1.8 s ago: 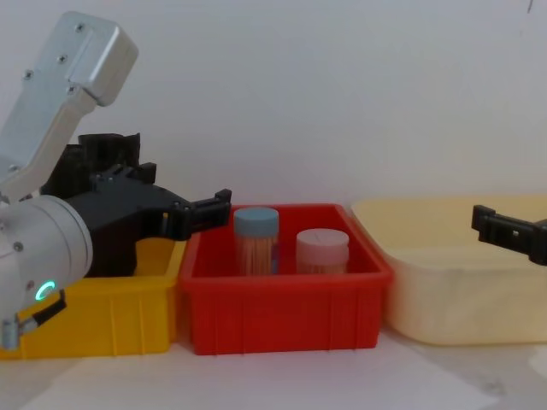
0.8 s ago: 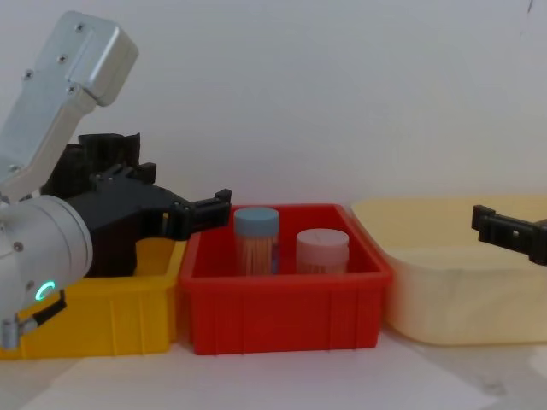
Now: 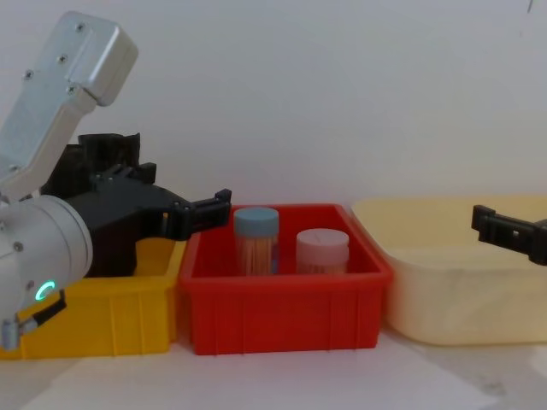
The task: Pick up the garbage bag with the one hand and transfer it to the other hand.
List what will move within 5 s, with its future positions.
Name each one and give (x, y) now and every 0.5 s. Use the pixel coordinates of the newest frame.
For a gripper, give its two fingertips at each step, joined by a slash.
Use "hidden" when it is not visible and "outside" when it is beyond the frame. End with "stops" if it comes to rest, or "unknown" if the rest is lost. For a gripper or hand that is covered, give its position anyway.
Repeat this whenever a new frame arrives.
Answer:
robot's left gripper: (160, 173)/(230, 203) (160, 173)/(230, 203) (160, 173)/(230, 203) (160, 173)/(230, 203) (160, 173)/(230, 203) (164, 177)/(236, 209) (128, 183)/(202, 213) (72, 185)/(147, 209) (56, 203)/(130, 224) (33, 206)/(109, 229) (27, 195)/(102, 218)

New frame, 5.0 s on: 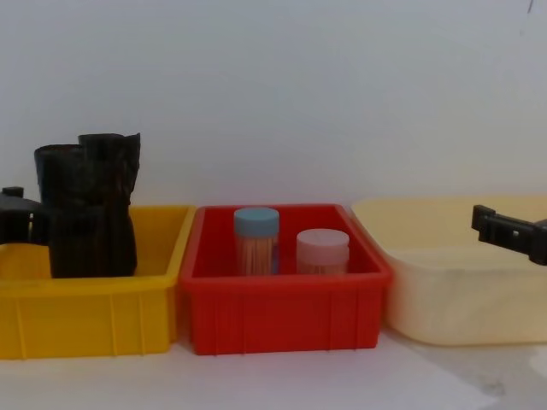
black garbage bag roll: (76, 234) (73, 234) (71, 233) (76, 233) (83, 233) (91, 232) (117, 170) (142, 108) (168, 46) (224, 19) (304, 26)
robot's left gripper: (27, 195)/(102, 218) (47, 198)/(119, 219) (25, 189)/(100, 210) (30, 190)/(104, 211) (63, 201)/(121, 217) (82, 207)/(117, 216) (89, 204)/(119, 212) (120, 133)/(148, 144) (165, 23)/(192, 32) outside outside/(333, 0)
robot's right gripper: (473, 203)/outside (473, 203)/outside (473, 203)/outside (473, 203)/outside (473, 203)/outside (473, 203)/outside (473, 203)/outside (473, 203)/outside (473, 203)/outside (473, 201)/outside (462, 178)/(535, 166)

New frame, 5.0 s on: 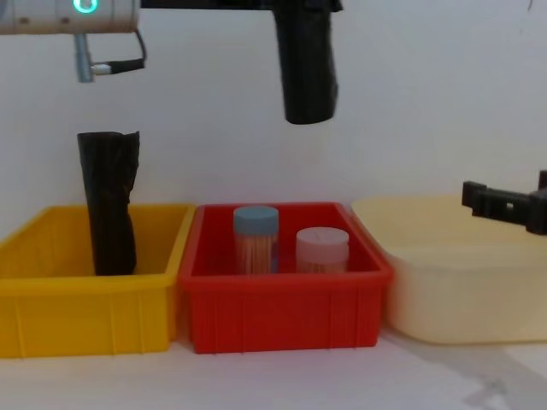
black garbage bag roll: (304, 26) (352, 38) (376, 49) (390, 56) (402, 58) (408, 60) (411, 65) (413, 68) (413, 69) (430, 83) (446, 96)
robot's left gripper: outside/(333, 0) (354, 10)/(376, 10) (376, 21)/(398, 22) (389, 28)/(410, 29) (402, 27)/(423, 28) (407, 28)/(428, 28) (411, 34)/(431, 35) (411, 37)/(432, 38) (412, 38)/(434, 38) (403, 37)/(445, 38) (377, 35)/(422, 29)
robot's right gripper: (462, 178)/(535, 166) (453, 137)/(521, 131) (433, 115)/(500, 114) (400, 115)/(466, 114) (379, 100)/(445, 99) (365, 94)/(432, 93) (357, 95)/(423, 95) (367, 97)/(408, 97) (368, 97)/(405, 98) (377, 95)/(414, 96) (397, 113)/(434, 114)

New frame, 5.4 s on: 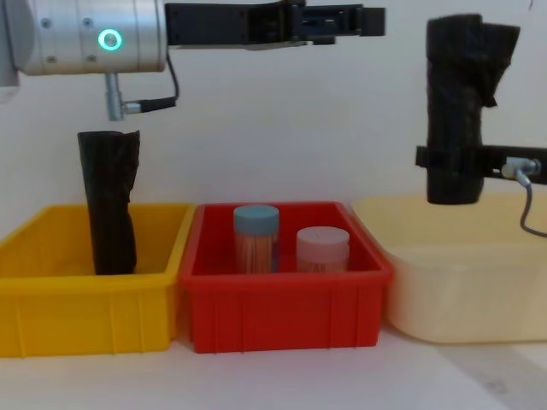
black garbage bag roll: (460, 107) (447, 191) (436, 258) stops
robot's left gripper: (339, 34)/(386, 27) (280, 34)/(330, 30) (256, 33)/(307, 31) (248, 33)/(300, 31) stops
robot's right gripper: (415, 141)/(452, 142) (426, 166)/(483, 166) (428, 173)/(493, 174) (399, 172)/(463, 169) (334, 184)/(397, 171) (300, 187)/(362, 174) (285, 203)/(346, 191) (279, 220)/(339, 208) (280, 235)/(339, 221) (284, 239)/(331, 227) (288, 241)/(326, 231)

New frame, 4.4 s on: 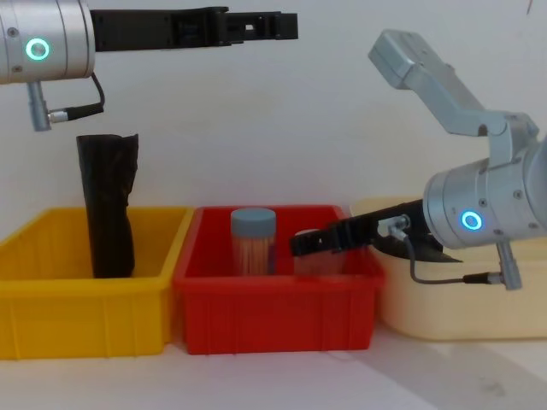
pink-lidded toothpick jar: (319, 272) (321, 271) (323, 266) (373, 247) (422, 227) (472, 207) (501, 244) (525, 274) stops
robot's right gripper: (283, 239)/(334, 226) (287, 241)/(326, 231) (289, 234)/(328, 224) (303, 159)/(344, 156) (366, 123)/(407, 122) (442, 166)/(485, 163) (460, 185)/(523, 180) (463, 177)/(530, 173) (441, 171)/(510, 166) (426, 182)/(496, 176) (421, 185)/(492, 179)

